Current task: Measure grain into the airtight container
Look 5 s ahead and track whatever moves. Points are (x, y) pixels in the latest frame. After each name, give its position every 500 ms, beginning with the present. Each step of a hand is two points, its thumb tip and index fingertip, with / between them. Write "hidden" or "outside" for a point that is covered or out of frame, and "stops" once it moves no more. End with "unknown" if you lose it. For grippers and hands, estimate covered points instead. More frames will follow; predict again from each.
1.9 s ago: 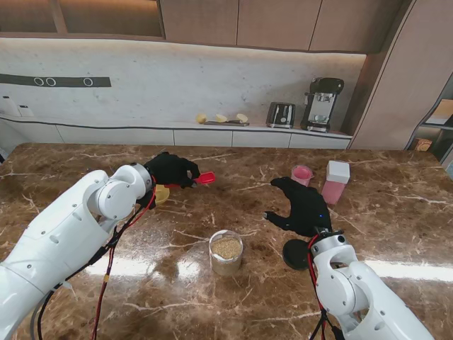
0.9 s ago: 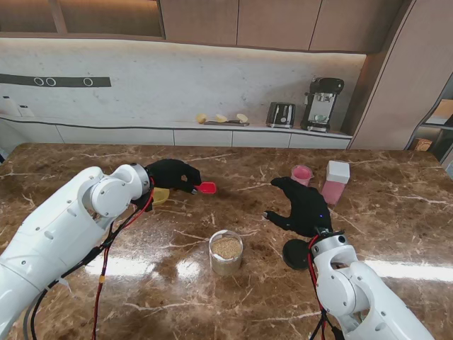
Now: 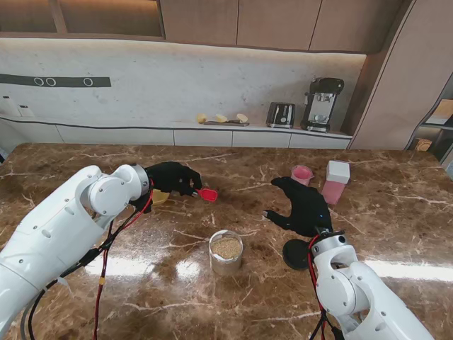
red measuring scoop: (199, 192) (202, 195) (205, 190) (203, 196) (202, 203) (197, 203) (192, 203) (189, 203) (187, 204) stops
left hand: (195, 194)/(199, 188) (198, 196)/(201, 190) (202, 191)/(203, 185) (200, 198)/(201, 191) (199, 205)/(198, 198) (194, 205)/(193, 198) (190, 206)/(188, 198) (186, 206)/(184, 199) (184, 207)/(183, 200) stops
right hand: (264, 213)/(272, 182) (264, 213)/(271, 182) (264, 214)/(270, 183) (272, 209)/(280, 179) (280, 203)/(291, 174) (284, 202)/(294, 171) (286, 197)/(298, 168) (286, 194)/(303, 167) (285, 194)/(305, 167) stops

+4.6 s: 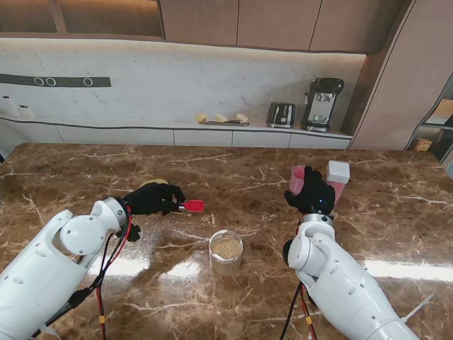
pink cup: (301, 178) (301, 178) (301, 178) (301, 179) (299, 180) (297, 181) (295, 181) (293, 182) (289, 182) (291, 184) (287, 191)
right hand: (286, 193)/(307, 166) (287, 192)/(309, 166) (286, 190)/(309, 166) (287, 188)/(311, 162) (288, 191)/(309, 167) (288, 192)/(305, 170) (288, 194)/(301, 174) (287, 195)/(297, 177) (285, 195)/(294, 176) (287, 197)/(295, 175) (280, 204)/(291, 182)

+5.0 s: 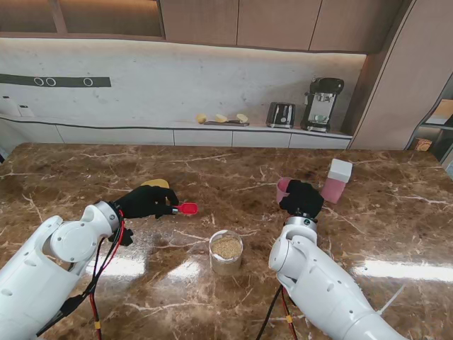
pink cup: (287, 191) (282, 194) (282, 195) (282, 196) stops
right hand: (280, 204)/(291, 182) (268, 205)/(284, 188) (273, 203)/(286, 178) (277, 202)/(289, 167) (281, 204)/(291, 165) (281, 208)/(290, 173) (278, 208)/(288, 177) (276, 207)/(284, 179) (275, 208)/(282, 181) (274, 210)/(279, 182) (273, 211)/(277, 183)

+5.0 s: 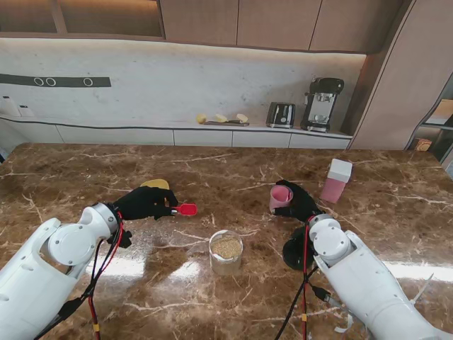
red measuring scoop: (178, 209) (177, 210) (177, 210) (178, 209) (184, 215) (191, 219) (199, 218) (208, 222) (211, 228) (212, 233) (213, 237)
left hand: (176, 212)/(174, 205) (175, 213)/(173, 205) (175, 213)/(173, 205) (177, 212)/(175, 205) (181, 218)/(180, 211) (187, 221)/(186, 214) (196, 220)/(195, 212) (204, 223)/(205, 215) (207, 230)/(208, 221) (209, 235)/(211, 226) (211, 238)/(212, 229)
right hand: (273, 211)/(277, 183) (270, 210)/(280, 183) (267, 206)/(282, 184) (267, 203)/(283, 180) (264, 207)/(281, 182) (260, 212)/(277, 184) stops

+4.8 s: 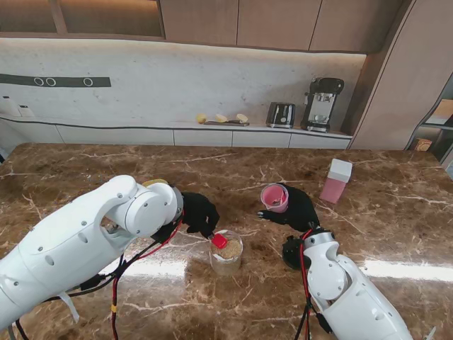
red measuring scoop: (213, 236) (213, 238) (215, 240) (216, 241) (217, 242) (218, 241) stops
left hand: (211, 237)/(212, 228) (210, 239)/(213, 231) (212, 242)/(215, 233) (213, 243)/(216, 234) (216, 243)/(217, 234) stops

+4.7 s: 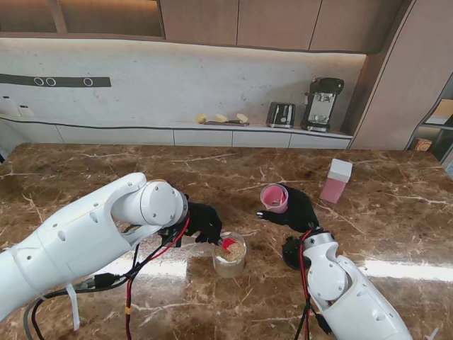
red measuring scoop: (222, 241) (221, 241) (219, 241) (218, 237) (218, 223) (225, 205) (237, 192) (245, 191) (250, 192) (253, 194) (253, 193)
pink cup: (275, 198) (274, 199) (274, 199) (273, 199) (273, 200) (272, 200) (271, 200) (267, 201) (265, 202) stops
left hand: (220, 243)/(219, 234) (218, 243)/(217, 234) (217, 243)/(215, 234) (215, 239)/(213, 232) (216, 224)/(211, 224) (223, 205)/(217, 207) (235, 193)/(229, 195) (244, 192)/(238, 193) (247, 195)/(243, 190) (248, 197)/(249, 187) (248, 195)/(252, 186)
right hand: (258, 213)/(277, 184) (257, 214)/(276, 184) (257, 214)/(276, 185) (256, 215)/(275, 185) (256, 215)/(275, 186) (256, 215)/(274, 186) (255, 216)/(272, 186) (252, 216)/(269, 187) (250, 217)/(267, 188) stops

